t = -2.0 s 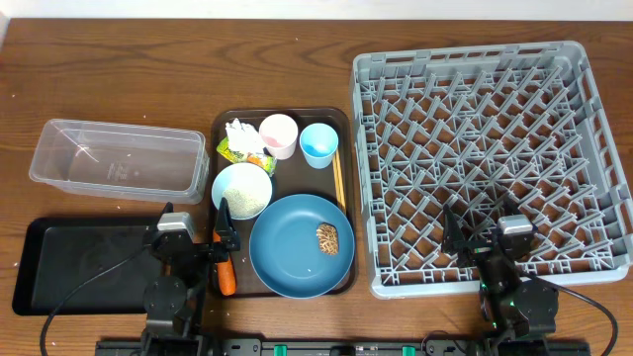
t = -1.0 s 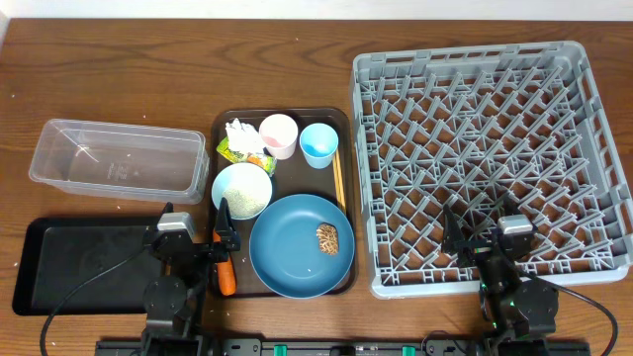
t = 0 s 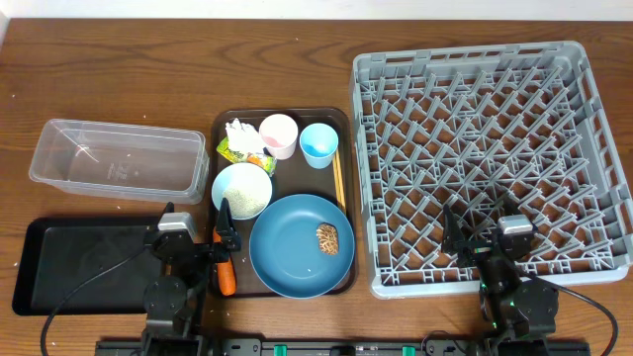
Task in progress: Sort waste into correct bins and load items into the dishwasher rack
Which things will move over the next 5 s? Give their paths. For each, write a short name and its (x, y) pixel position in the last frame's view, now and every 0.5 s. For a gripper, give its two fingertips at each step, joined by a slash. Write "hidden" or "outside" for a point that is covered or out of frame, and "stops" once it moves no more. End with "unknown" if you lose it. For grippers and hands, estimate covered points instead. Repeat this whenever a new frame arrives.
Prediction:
pink cup: (279, 135) (279, 135) (279, 135) (279, 135) (279, 136) (278, 134) (282, 116) (312, 127) (342, 137) (366, 129) (389, 117)
robot's left gripper: (181, 207)/(226, 200) (185, 190)/(233, 192) (194, 155)/(244, 143) (225, 131)/(267, 116) (254, 142)/(274, 137) (264, 142)/(265, 142) (271, 122)/(272, 122) (336, 129)/(336, 129) (343, 132)/(343, 132) (343, 134)/(343, 135) (328, 116)/(327, 129)
robot's right gripper: (448, 205)/(502, 198) (454, 201)/(509, 191) (443, 167)/(495, 167) (418, 163)/(462, 163) (418, 165)/(460, 165) (418, 166)/(460, 166) (413, 148)/(450, 142) (384, 158)/(397, 123) (360, 177)/(366, 133) (350, 171)/(354, 138) (367, 159)/(373, 129)

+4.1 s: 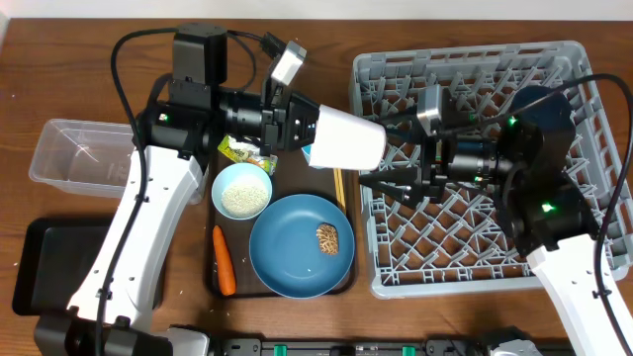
pink cup: (348, 139) (371, 127) (394, 114) (484, 145) (550, 181) (540, 189) (531, 192) (531, 196) stops
light blue cup: (318, 144) (318, 144) (318, 144) (318, 144) (318, 144) (318, 144) (316, 145) (313, 145) (309, 145) (312, 128) (323, 117)
robot's left gripper: (343, 132)/(343, 133) (342, 134)/(342, 134) (314, 109)/(313, 119) (294, 102)/(294, 103) (294, 102)/(294, 104) (294, 102)/(294, 103) (283, 127)/(320, 121) (275, 136)/(306, 134) (294, 147)/(297, 147) (300, 128)/(301, 128) (319, 119)/(319, 120)
robot's right gripper: (356, 178)/(363, 131) (349, 171)/(353, 137) (387, 147)/(396, 121) (500, 149)/(520, 158) (553, 194)/(577, 213) (536, 186)/(562, 208) (519, 159)/(551, 183) (462, 157)/(497, 166) (457, 157)/(492, 166) (442, 148)/(475, 142) (394, 173)/(405, 131)

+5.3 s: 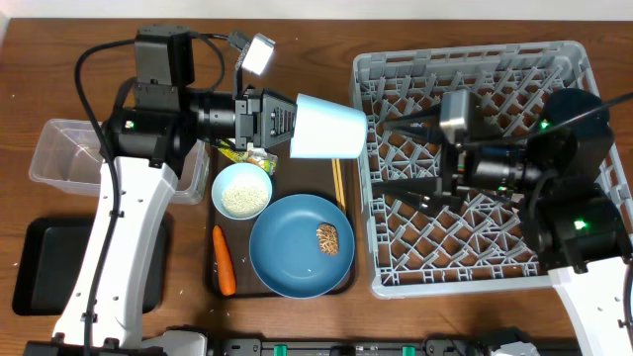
light blue cup: (327, 128) (331, 129) (347, 127) (418, 125) (503, 172) (517, 187) (507, 185) (503, 193) stops
robot's left gripper: (320, 126)/(320, 126) (329, 133)/(329, 133) (330, 129)/(330, 133) (294, 108)/(294, 108) (293, 109)/(294, 108) (293, 109)/(294, 108) (293, 109)/(294, 108) (293, 109)/(294, 108) (293, 109)/(294, 108) (285, 128)/(301, 117) (279, 130)/(299, 119)
robot's right gripper: (370, 183)/(378, 130) (339, 163)/(349, 111) (339, 156)/(346, 122) (424, 143)/(444, 128) (504, 185)/(532, 194) (514, 191)/(542, 202) (501, 184)/(527, 195) (491, 184)/(532, 201) (485, 166)/(523, 181) (502, 176)/(510, 179) (495, 213)/(495, 213)

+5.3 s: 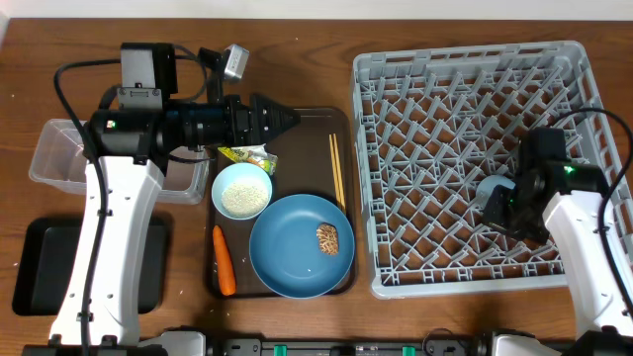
pink cup: hidden hidden (532, 202) (532, 202) (532, 202) (532, 202) (537, 200) (547, 198) stops
robot's left gripper: (279, 131)/(299, 119) (279, 131)/(299, 119) (274, 132)/(295, 120) (274, 135)/(295, 122) (274, 135)/(295, 122) (273, 135)/(295, 122) (220, 166)/(255, 151) (225, 181)/(258, 170) (241, 168)/(269, 161) (240, 160)/(268, 154) (256, 158)/(258, 158)
robot's right gripper: (502, 225)/(502, 225) (506, 181)/(511, 183) (524, 184)/(526, 185) (525, 173)/(525, 173) (526, 181)/(527, 182) (506, 168)/(521, 174) (454, 166)/(478, 168) (402, 175)/(424, 168) (400, 174)/(419, 171) stops

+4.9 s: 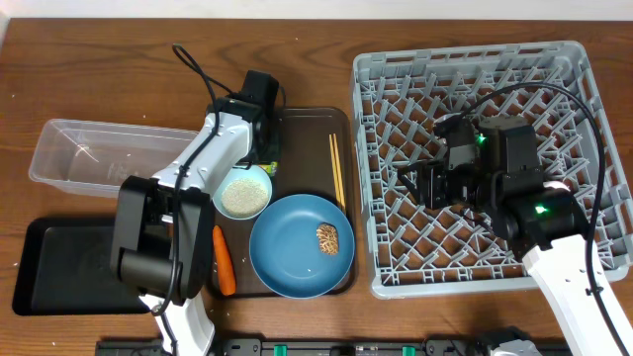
robot's left gripper: (254, 158)/(260, 157) (256, 147)/(257, 147) (237, 142)/(262, 138) (249, 146)/(257, 145) (251, 135)/(252, 135) (202, 137)/(203, 137) (158, 151)/(175, 138) (240, 150)/(260, 145) (259, 165)/(275, 163) (254, 161)/(270, 159) (254, 164)/(265, 163)

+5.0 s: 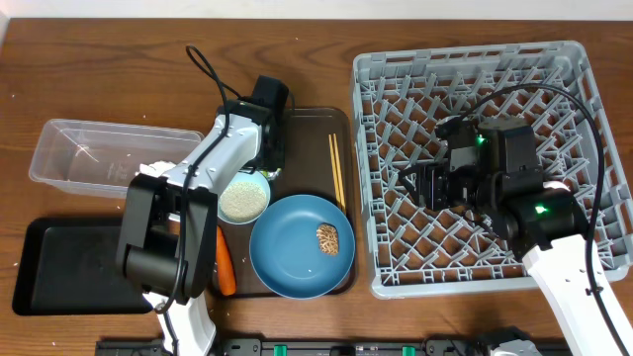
yellow-green snack wrapper: (253, 163) (258, 162) (258, 160) (258, 160) (261, 164) (263, 166) (264, 166) (264, 168) stops
robot's left gripper: (254, 164)/(265, 163) (258, 156)/(259, 156) (220, 133)/(234, 130) (237, 155)/(254, 151) (254, 168)/(271, 165) (265, 166)/(266, 166) (279, 168)/(281, 168) (271, 162)/(286, 160) (257, 162)/(272, 158) (261, 171)/(270, 168) (266, 171)/(267, 170)

